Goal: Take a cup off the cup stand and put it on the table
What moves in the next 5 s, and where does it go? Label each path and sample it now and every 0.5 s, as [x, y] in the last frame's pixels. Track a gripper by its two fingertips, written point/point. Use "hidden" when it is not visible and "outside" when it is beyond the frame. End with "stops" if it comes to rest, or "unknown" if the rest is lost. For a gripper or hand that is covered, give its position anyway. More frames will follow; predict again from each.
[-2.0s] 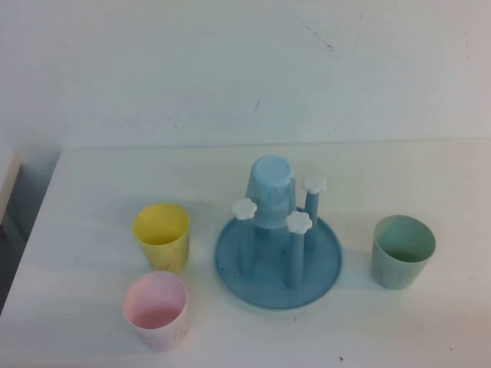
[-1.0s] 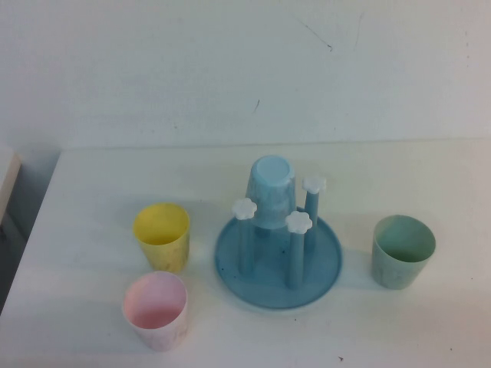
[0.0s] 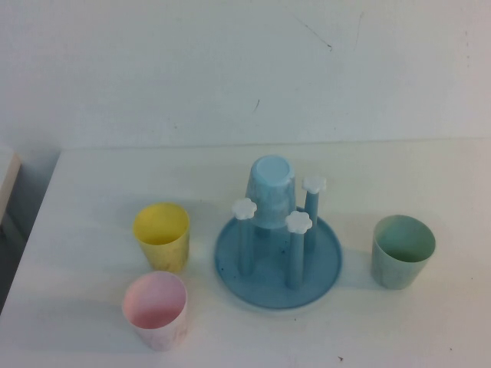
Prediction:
light blue cup: [271, 192] [271, 192] [271, 192] [271, 192] [271, 192] [265, 189] [273, 195] [273, 160] [345, 87] hidden hidden
robot's left gripper: outside outside [90, 192]/[90, 192] [227, 154]/[227, 154] [241, 137]/[277, 156] [246, 161]/[284, 182] [263, 171]/[297, 197] [264, 134]/[294, 158] [329, 55]/[371, 69] outside outside

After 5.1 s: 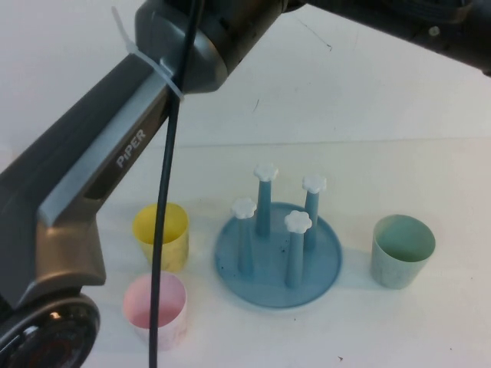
light blue cup: hidden hidden [485, 209] [434, 277] [384, 296] [366, 294] stops
robot's left gripper: outside outside [399, 95]/[399, 96] [232, 298]/[232, 298] [215, 309]/[215, 310] [191, 252]/[191, 252] [108, 289]/[108, 290] [99, 349]/[99, 349] outside outside [19, 337]/[19, 337]
robot's right gripper: outside outside outside [448, 304]/[449, 303] [381, 323]/[382, 322] [363, 316]/[374, 298] [386, 253]/[393, 242] outside outside outside outside

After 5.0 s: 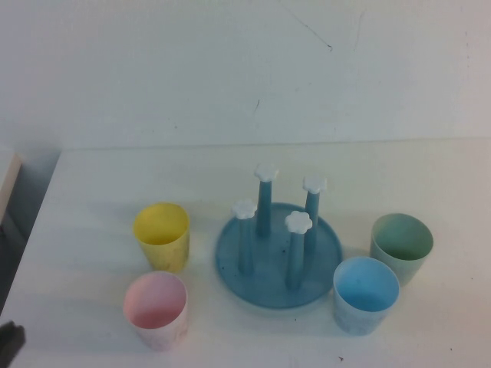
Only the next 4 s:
robot's left gripper: [19, 337]/[19, 337] outside outside stops

